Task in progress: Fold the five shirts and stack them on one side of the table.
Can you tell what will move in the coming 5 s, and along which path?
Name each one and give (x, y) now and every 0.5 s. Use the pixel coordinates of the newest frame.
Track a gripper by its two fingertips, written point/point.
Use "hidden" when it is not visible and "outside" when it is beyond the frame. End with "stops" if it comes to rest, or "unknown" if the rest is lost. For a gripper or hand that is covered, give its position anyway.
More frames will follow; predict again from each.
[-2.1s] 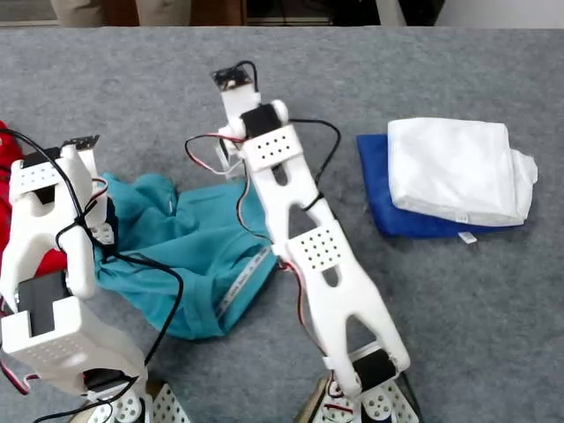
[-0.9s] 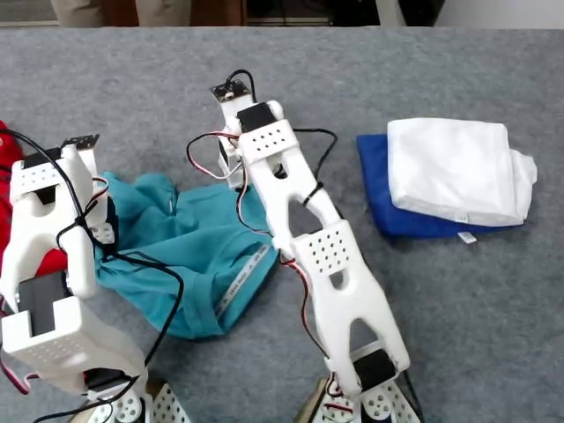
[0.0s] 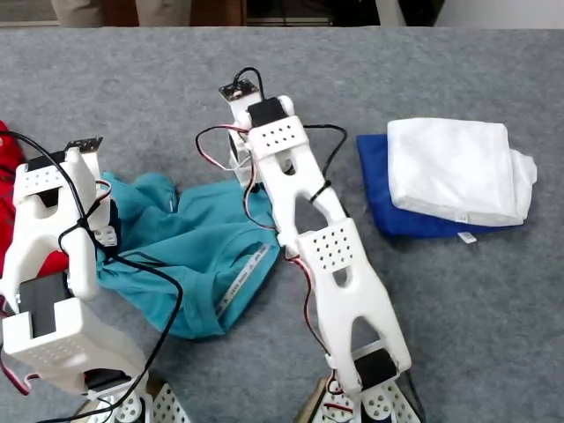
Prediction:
teal T-shirt: (189, 249) (193, 241) (213, 206) (222, 215) (227, 221) (234, 217) (237, 215) (234, 217) (230, 218) (224, 221) (220, 226)
left gripper: (107, 257)/(114, 254) (121, 241)/(127, 238) (105, 181)/(111, 177) (136, 188)/(141, 184) (137, 201)/(142, 197) (122, 208)/(128, 204) (115, 209)/(122, 205) (115, 189)/(121, 185) (115, 170)/(121, 165) (102, 229)/(109, 225) (97, 289)/(104, 286)
right gripper: (259, 189)/(253, 190) (242, 144)/(236, 146) (295, 56)/(289, 59) (334, 96)/(328, 99) (357, 128)/(351, 130) (376, 113)/(369, 116) (377, 111)/(371, 114) (367, 120)/(361, 122) (358, 128)/(352, 131) (352, 129)/(346, 132) (350, 128)/(344, 131)

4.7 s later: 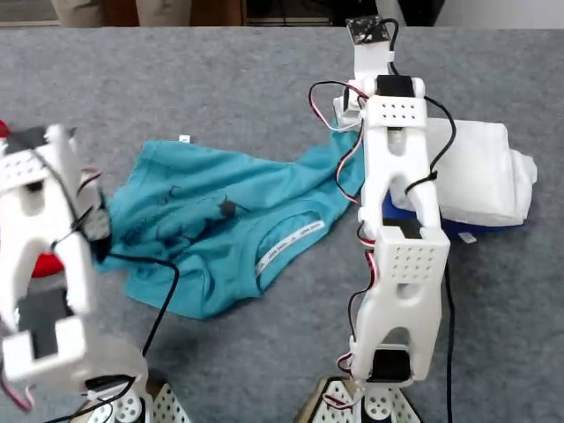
teal T-shirt: (222, 223) (219, 229) (218, 231) (217, 231) (217, 232) (217, 232) (217, 232) (217, 232) (223, 209) (230, 143) (231, 156)
left gripper: (96, 261)/(103, 257) (98, 308)/(105, 305) (107, 266)/(118, 262) (119, 201)/(135, 196) (130, 142)/(151, 136) (136, 161)/(164, 153) (141, 169)/(162, 164) (143, 169)/(150, 167) (140, 130)/(146, 126) (88, 98)/(94, 93) (68, 133)/(74, 127)
right gripper: (350, 129)/(344, 131) (350, 128)/(344, 131) (349, 128)/(343, 130) (348, 127)/(341, 130) (346, 127)/(340, 130) (346, 127)/(340, 130) (346, 128)/(340, 131) (345, 130)/(339, 132) (351, 106)/(345, 108) (354, 19)/(348, 24) (352, 14)/(346, 18)

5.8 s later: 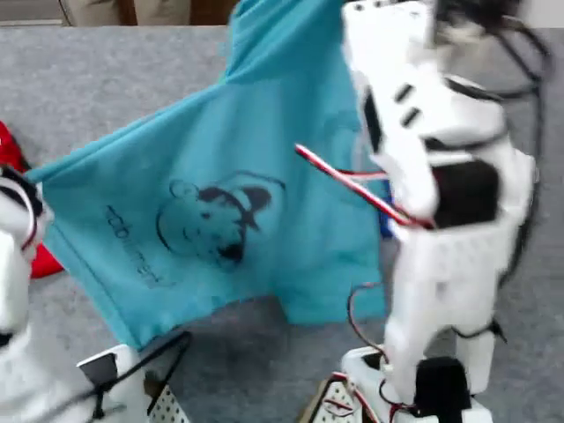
teal T-shirt: (233, 176) (213, 172) (215, 180) (230, 206) (237, 221) (236, 226) (232, 228) stops
left gripper: (37, 189)/(41, 182) (44, 142)/(47, 134) (61, 161)/(64, 153) (101, 208)/(105, 200) (125, 246)/(129, 238) (136, 276)/(138, 268) (135, 293)/(136, 283) (132, 300)/(131, 282) (110, 280)/(116, 264) (112, 256)/(118, 244) (115, 232)/(119, 224)
right gripper: (348, 4)/(342, 9) (289, 2)/(283, 7) (283, 16)/(276, 21) (289, 66)/(283, 71) (303, 134)/(297, 139) (322, 209)/(316, 214) (334, 239)/(328, 245) (327, 260)/(320, 266) (330, 240)/(322, 250) (315, 197)/(308, 204) (300, 153)/(293, 158)

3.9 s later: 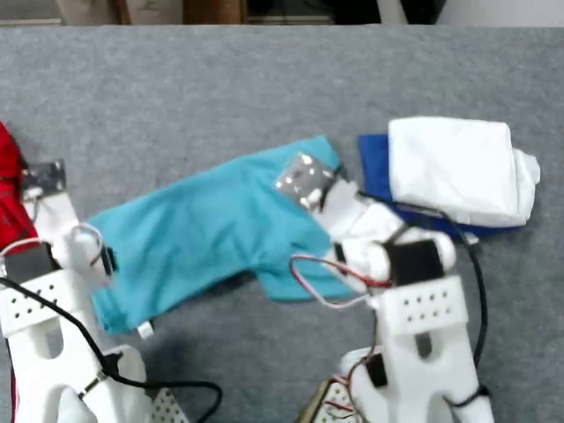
left gripper: (109, 285)/(115, 268) (112, 261)/(117, 248) (114, 237)/(119, 228) (115, 230)/(119, 222) (122, 250)/(126, 243) (128, 265)/(133, 259) (130, 267)/(134, 261) (130, 268)/(134, 262) (130, 265)/(134, 259) (127, 255)/(132, 249) (121, 238)/(125, 232)
right gripper: (333, 249)/(325, 259) (318, 205)/(311, 213) (303, 162)/(296, 167) (298, 139)/(291, 143) (286, 136)/(279, 141) (282, 175)/(275, 180) (289, 219)/(282, 223) (291, 249)/(284, 253) (276, 269)/(268, 272) (274, 263)/(267, 267) (270, 270)/(263, 273)

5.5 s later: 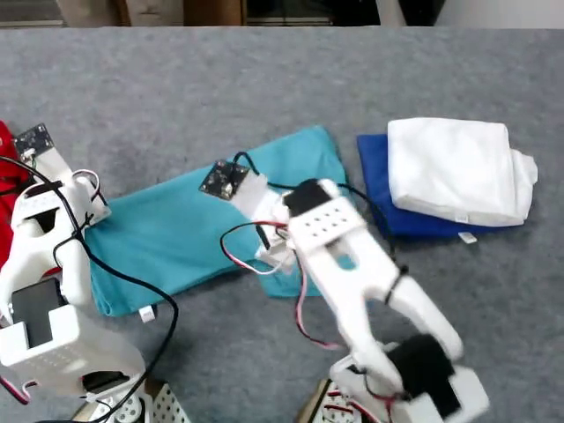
teal T-shirt: (228, 224) (228, 224) (228, 224) (228, 224) (227, 223) (224, 222) (218, 220) (215, 220) stops
left gripper: (105, 216)/(109, 210) (95, 217)/(101, 207) (112, 241)/(116, 234) (110, 236)/(115, 229) stops
right gripper: (266, 254)/(260, 258) (300, 260)/(295, 266) (320, 315)/(313, 304) (313, 308)/(307, 293) (312, 287)/(307, 279) (311, 262)/(306, 260) (304, 225)/(299, 224) (289, 207)/(284, 205) (278, 209)/(272, 207) (268, 227)/(261, 223) (260, 228)/(253, 225)

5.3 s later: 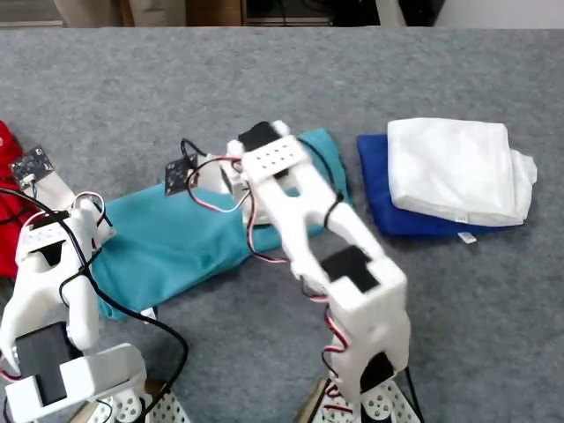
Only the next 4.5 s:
teal T-shirt: (213, 220) (213, 220) (213, 220) (213, 220) (213, 220) (213, 220) (212, 218) (210, 215) (181, 205) (194, 201)
left gripper: (111, 236)/(115, 229) (102, 243)/(109, 243) (95, 268)/(103, 269) (97, 266)/(105, 266) (99, 265)/(107, 264) (100, 263)/(108, 262) (97, 254)/(104, 253) (91, 241)/(98, 238) (42, 211)/(49, 207) (106, 171)/(113, 167)
right gripper: (256, 223)/(249, 221) (315, 165)/(308, 162) (332, 132)/(326, 130) (338, 132)/(332, 130) (344, 132)/(338, 129) (347, 131)/(341, 129) (347, 131)/(341, 129) (347, 131)/(341, 129) (367, 118)/(360, 115) (367, 118)/(360, 115)

